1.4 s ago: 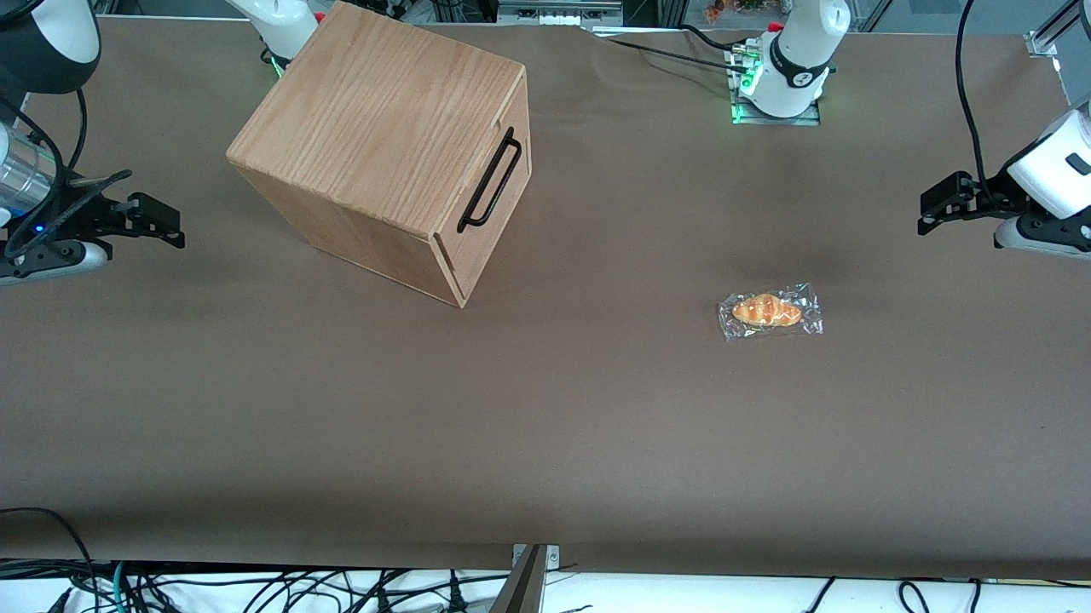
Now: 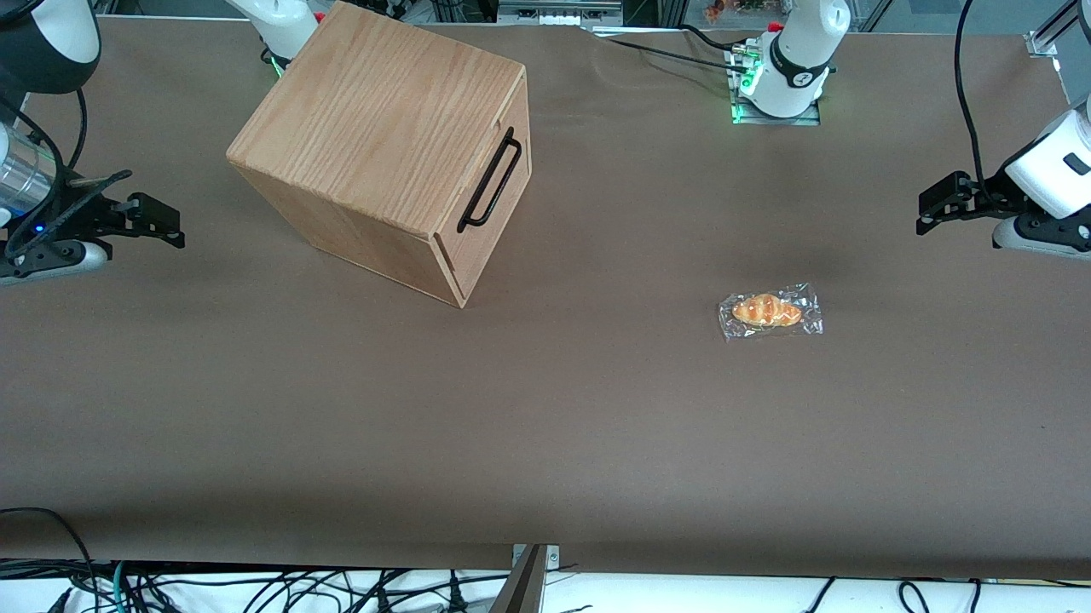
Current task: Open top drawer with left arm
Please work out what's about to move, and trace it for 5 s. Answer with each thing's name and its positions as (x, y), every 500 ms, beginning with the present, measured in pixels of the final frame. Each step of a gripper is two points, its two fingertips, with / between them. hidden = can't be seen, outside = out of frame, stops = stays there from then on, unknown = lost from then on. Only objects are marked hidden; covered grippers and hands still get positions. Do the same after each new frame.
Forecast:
wooden top drawer with black handle: (481, 174) (481, 174) (481, 174) (481, 174) (481, 174) (481, 174) (481, 174) (481, 174) (482, 175) (488, 178) (503, 186)
gripper: (921, 228)/(993, 239) (919, 229)/(990, 240) (888, 237)/(956, 250) (715, 220)/(766, 244) (557, 202)/(609, 218) (507, 195)/(557, 208) (481, 181)/(529, 197) (482, 187)/(530, 204) (486, 199)/(533, 217) (495, 209)/(542, 228) (521, 235)/(569, 251)

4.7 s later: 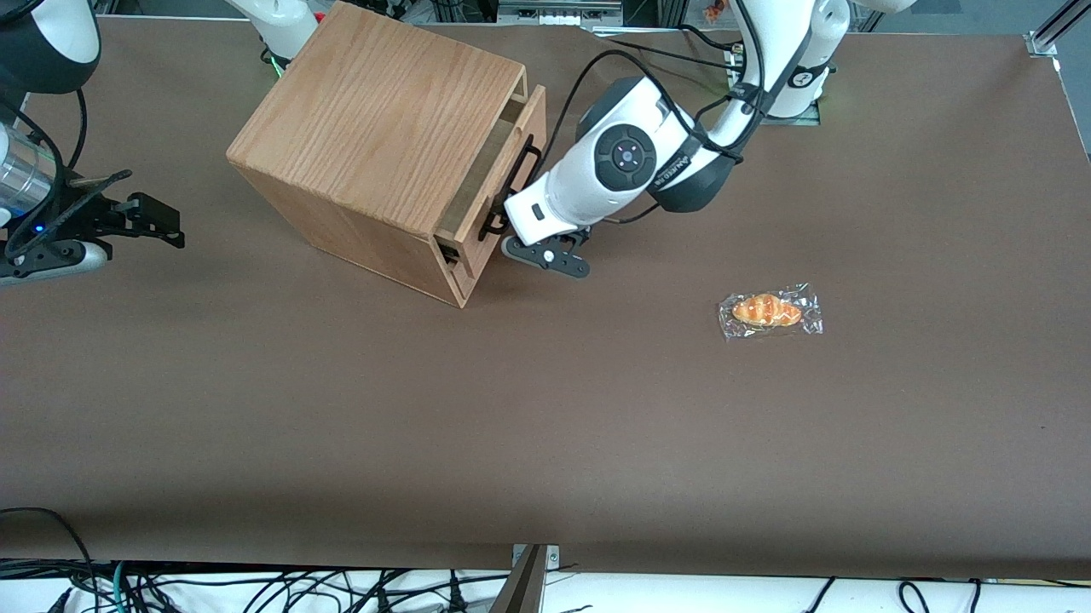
wooden top drawer with black handle: (493, 180) (511, 189) (517, 193) (524, 196) stops
gripper: (503, 220)/(551, 237) (535, 242)/(583, 257) (547, 247)/(595, 261) (556, 250)/(605, 264) (564, 249)/(617, 259) (683, 274)/(736, 277) (799, 288)/(855, 292) (861, 280)/(923, 286) (927, 257)/(995, 265) (955, 226)/(1029, 235) (958, 206)/(1032, 214)

